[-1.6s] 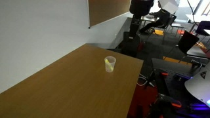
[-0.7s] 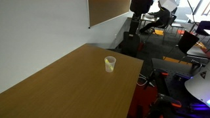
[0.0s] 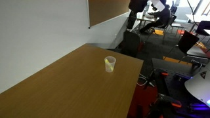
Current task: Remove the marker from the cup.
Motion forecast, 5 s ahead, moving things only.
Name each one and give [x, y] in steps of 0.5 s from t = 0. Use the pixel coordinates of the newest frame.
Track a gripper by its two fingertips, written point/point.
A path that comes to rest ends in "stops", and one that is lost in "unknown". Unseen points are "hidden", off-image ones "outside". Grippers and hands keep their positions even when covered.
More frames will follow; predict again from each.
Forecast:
gripper: [127, 27]/[126, 34] [121, 35]/[119, 42] [120, 45]/[119, 52] [120, 47]/[119, 53] [120, 48]/[119, 54] [118, 50]/[116, 56] [116, 54]/[114, 60] [116, 53]/[115, 59] [114, 53]/[113, 58] [112, 55]/[111, 60] [111, 57]/[111, 61]

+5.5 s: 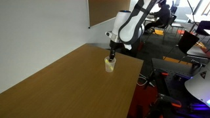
yellow marker: [109, 65] [109, 65] [109, 65] [109, 65] [109, 64] [110, 62] [112, 56] [108, 46] [102, 50] [97, 55] [98, 63]
gripper: [110, 57]/[110, 61] [110, 59]/[110, 62] [109, 60]/[108, 63] [108, 61]/[107, 63] [108, 62]/[107, 63] [109, 59]/[108, 60] [110, 52]/[110, 54] [107, 41]/[107, 43] [96, 43]/[95, 44] [96, 50]/[95, 51] [95, 64]/[95, 66]

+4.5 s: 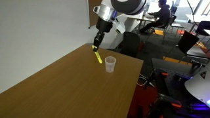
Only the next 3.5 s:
yellow marker: [97, 54] [98, 63] [99, 71] [99, 78] [98, 80] [97, 83] [96, 85] [96, 85]
gripper: [96, 49]/[95, 51] [95, 63]/[95, 65] [95, 71]/[94, 73] [95, 74]/[95, 76] [94, 76]/[93, 78] [93, 79]/[92, 82] [92, 74]/[89, 82] [93, 63]/[89, 73]

